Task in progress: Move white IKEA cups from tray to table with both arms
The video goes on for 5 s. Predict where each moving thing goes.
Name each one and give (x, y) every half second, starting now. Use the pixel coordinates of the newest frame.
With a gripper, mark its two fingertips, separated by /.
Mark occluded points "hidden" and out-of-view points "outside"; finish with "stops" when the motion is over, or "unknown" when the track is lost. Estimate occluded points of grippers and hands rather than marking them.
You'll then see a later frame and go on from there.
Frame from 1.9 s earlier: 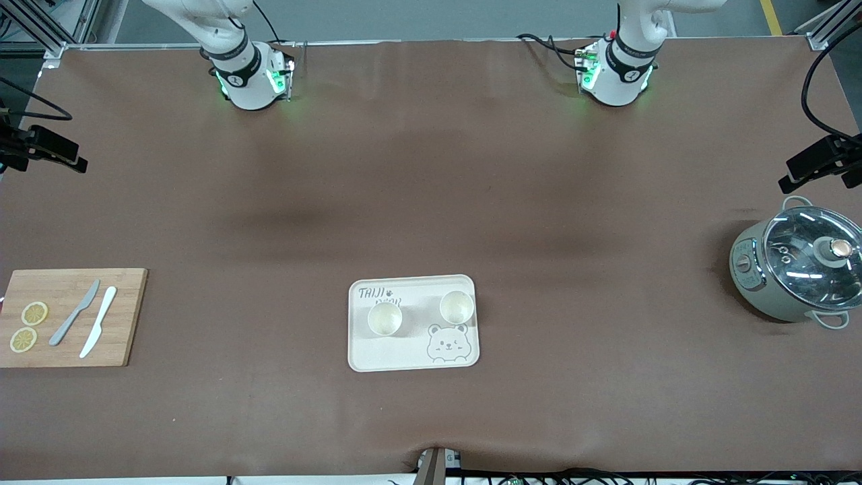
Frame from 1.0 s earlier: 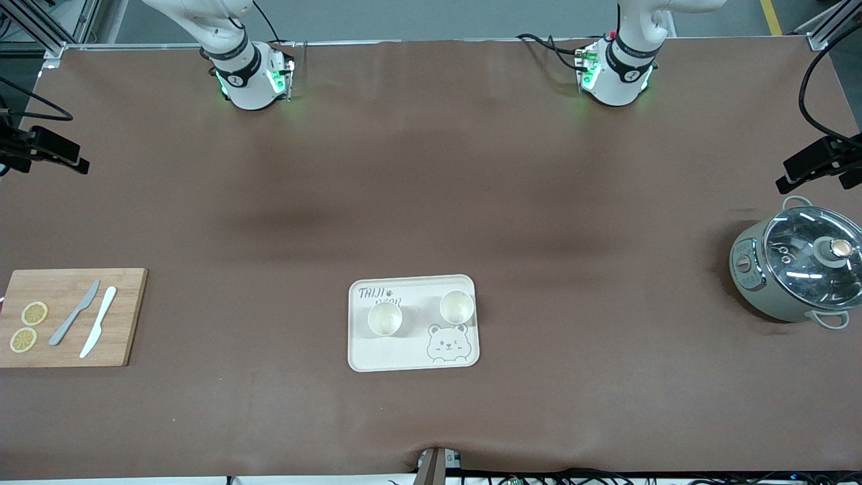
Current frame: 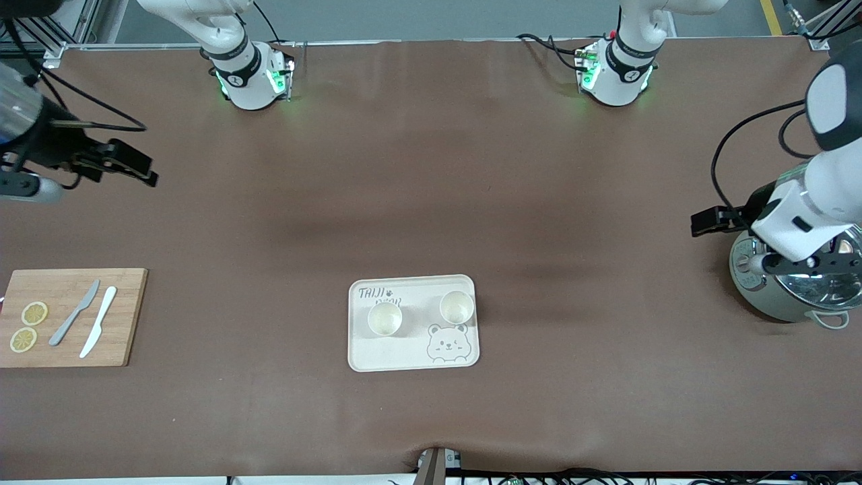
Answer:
white cup: (385, 319) (385, 319) (385, 319) (385, 319) (385, 319) (385, 319) (385, 319) (383, 321) (380, 323) (377, 322) (349, 322)
white cup: (457, 307) (457, 307) (457, 307) (457, 307) (457, 307) (457, 307) (457, 307) (457, 307) (455, 307) (465, 312) (496, 322)
robot's left gripper: (695, 232)/(746, 231) (642, 263)/(690, 258) (566, 286)/(608, 275) (531, 303)/(568, 286) (484, 306)/(517, 286) (463, 308)/(493, 287) (453, 306)/(482, 285) (454, 306)/(477, 288) (463, 300)/(465, 298) (467, 307)/(468, 306) (504, 316)/(505, 315)
robot's right gripper: (105, 177)/(156, 181) (206, 212)/(252, 221) (293, 262)/(335, 272) (323, 294)/(362, 304) (342, 309)/(379, 318) (351, 313)/(387, 320) (353, 317)/(388, 324) (362, 321)/(379, 325) (370, 323)/(371, 324) (370, 324)/(371, 325) (343, 318)/(344, 318)

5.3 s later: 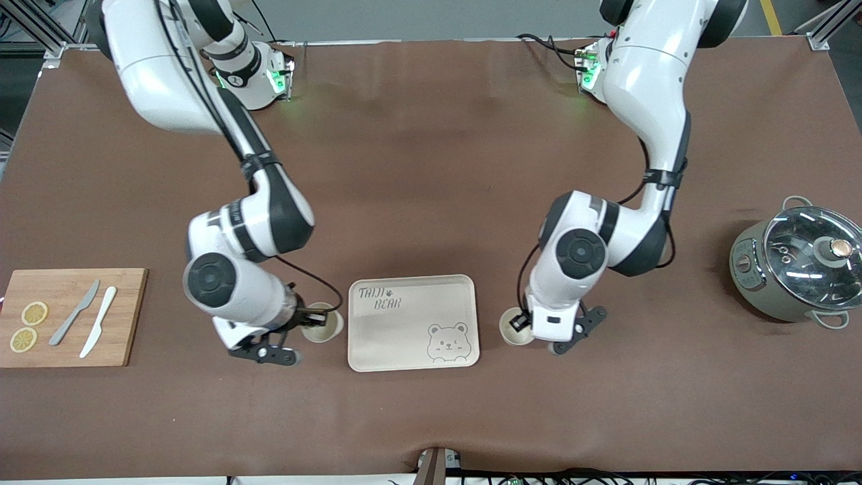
white cup: (323, 323) (250, 330) (211, 336) (210, 341) (222, 346) stops
white cup: (517, 326) (577, 336) (624, 341) (647, 343) (658, 343) stops
robot's left gripper: (529, 320)/(530, 319) (587, 330)/(588, 330) (635, 335)/(636, 334) (669, 337)/(670, 337) (673, 338)/(674, 338) (668, 344)/(686, 332) (675, 355)/(706, 338) (698, 344)/(737, 331) (719, 300)/(765, 293) (742, 254)/(794, 248) (749, 208)/(804, 205)
robot's right gripper: (308, 322)/(310, 322) (238, 332)/(239, 332) (191, 338)/(192, 338) (201, 350)/(203, 349) (214, 352)/(215, 352) (216, 354)/(218, 353) (213, 355)/(227, 352) (199, 358)/(233, 349) (188, 342)/(223, 332) (115, 306)/(158, 294) (39, 213)/(93, 204)

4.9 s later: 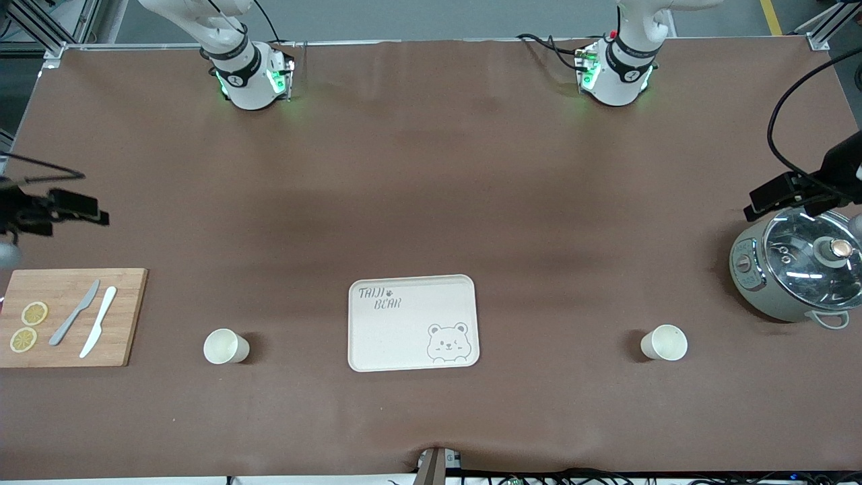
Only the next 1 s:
robot's left gripper: (749, 216)/(804, 212) (745, 183)/(800, 180) (750, 185)/(805, 182)
robot's right gripper: (54, 229)/(105, 219) (33, 189)/(89, 188) (54, 187)/(108, 187)

